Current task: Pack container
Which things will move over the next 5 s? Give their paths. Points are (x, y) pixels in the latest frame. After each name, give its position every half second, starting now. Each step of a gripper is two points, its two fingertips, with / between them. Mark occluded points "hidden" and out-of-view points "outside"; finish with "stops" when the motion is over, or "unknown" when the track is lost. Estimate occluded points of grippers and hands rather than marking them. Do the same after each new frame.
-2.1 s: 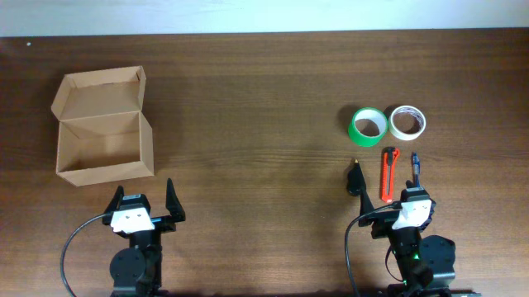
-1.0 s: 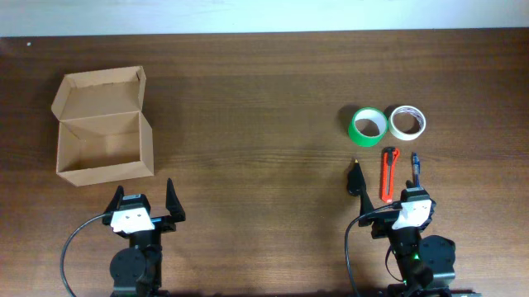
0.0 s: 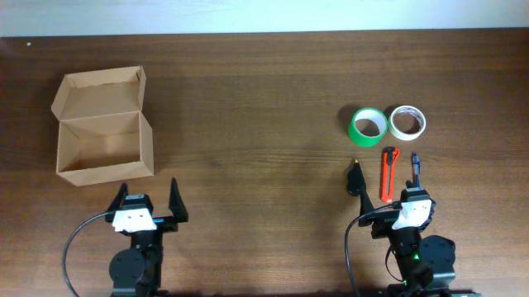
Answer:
open cardboard box: (103, 127) (103, 127) (103, 127) (103, 127) (103, 127) (103, 127) (111, 126) (154, 91) (211, 61) (275, 82) (281, 89)
robot's left gripper: (129, 185)/(174, 180) (113, 150)/(164, 147) (80, 70)/(134, 69) (78, 110)/(127, 105) (111, 133)/(150, 127) (128, 144)/(153, 139) (149, 142)/(149, 142) (213, 110)/(213, 110) (260, 80)/(260, 80) (313, 120)/(313, 120) (321, 131)/(322, 131)
robot's right gripper: (364, 188)/(406, 182) (366, 187)/(409, 181) (379, 139)/(423, 138) (395, 111)/(438, 119) (405, 118)/(444, 134) (405, 116)/(444, 132) (405, 116)/(444, 132) (405, 117)/(444, 132) (405, 117)/(444, 133) (403, 124)/(442, 139) (400, 126)/(439, 142)

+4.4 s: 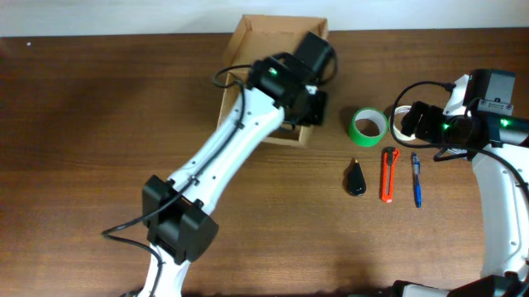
open cardboard box: (274, 81) (279, 87) (285, 94) (290, 102) (288, 113) stops
robot's left gripper: (309, 116)/(309, 116) (321, 132)/(321, 132) (327, 128)/(327, 128) (324, 136)/(324, 136) (314, 137)/(334, 139) (319, 102)/(343, 107) (210, 39)/(237, 39) (29, 66)/(57, 53) outside/(42, 65) stops
robot's right gripper: (404, 122)/(443, 138) (401, 125)/(439, 141) (399, 127)/(437, 143) (399, 129)/(437, 145) (399, 129)/(437, 145) (399, 128)/(437, 145) (406, 130)/(446, 146) (433, 136)/(473, 152) (408, 116)/(443, 125) (346, 117)/(376, 116) (342, 122)/(370, 121)

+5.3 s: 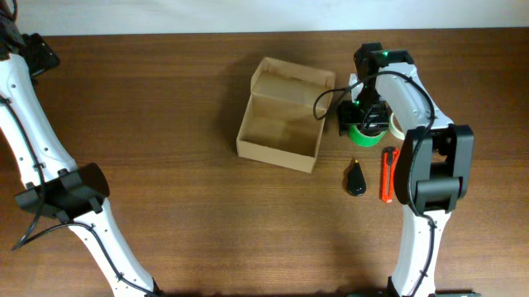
green tape roll: (368, 127) (366, 130) (373, 133) (385, 97) (356, 73) (295, 95) (274, 109) (267, 120) (265, 129) stops
robot's right gripper: (342, 134)/(365, 134) (348, 134)/(356, 134) (359, 133)/(359, 133) (373, 97)/(374, 97) (329, 79)/(330, 78) (274, 104)/(275, 104) (253, 119)/(253, 119) (247, 134)/(248, 134) (250, 142)/(251, 141) (254, 142)/(263, 137) (263, 122)/(276, 114)

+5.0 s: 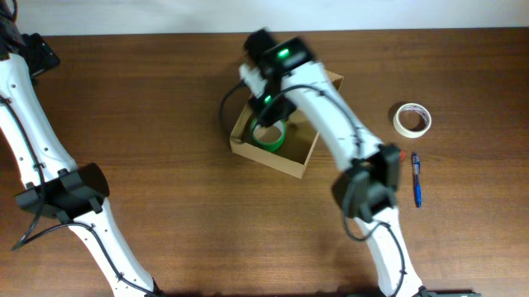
white tape roll: (412, 120) (412, 120) (412, 120) (412, 120) (410, 121) (408, 116) (397, 73) (318, 80) (270, 103) (280, 110) (276, 116)
robot's right gripper: (263, 122)/(276, 114) (390, 59)/(413, 58) (418, 98)/(444, 103) (382, 117)/(403, 119) (390, 125)/(399, 126) (392, 129)/(392, 129) (378, 62)/(378, 62) (273, 75)/(274, 75) (260, 119)/(260, 118) (264, 119)/(264, 119) (262, 127)/(262, 126)

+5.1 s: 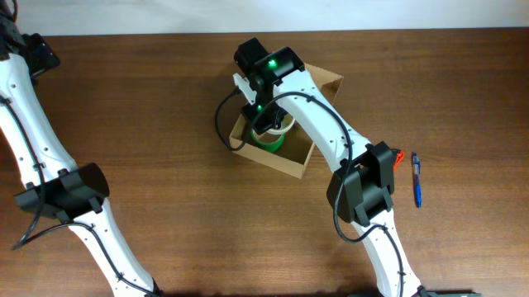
green tape roll: (268, 132) (260, 139) stops
white tape roll: (276, 116) (268, 122) (264, 118) (262, 125) (261, 131) (259, 135) stops
robot's right gripper: (262, 127)/(262, 127) (253, 132)/(253, 132) (249, 129)/(250, 129) (249, 138)/(249, 138) (249, 145)/(249, 145) (245, 144)/(246, 143) (244, 143)/(248, 140) (273, 108)/(282, 102) (437, 81)/(457, 82) (376, 150)/(403, 151) (351, 168)/(375, 167)

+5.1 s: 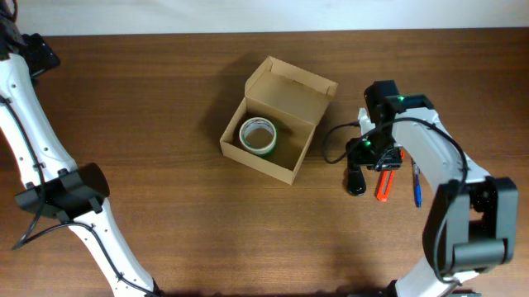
black teardrop-shaped dispenser: (355, 179) (355, 179) (355, 179) (355, 179) (356, 155) (358, 116) (329, 88) (279, 114) (263, 134) (275, 137) (283, 148)
robot's right gripper: (350, 171)/(374, 170) (343, 184)/(367, 182) (345, 188)/(365, 186) (347, 185)/(362, 184) (348, 183)/(360, 182) (348, 123)/(362, 122) (315, 88)/(331, 85) (270, 110)/(288, 110) (259, 130)/(273, 131) (277, 126)/(290, 130) (279, 148)/(292, 152)

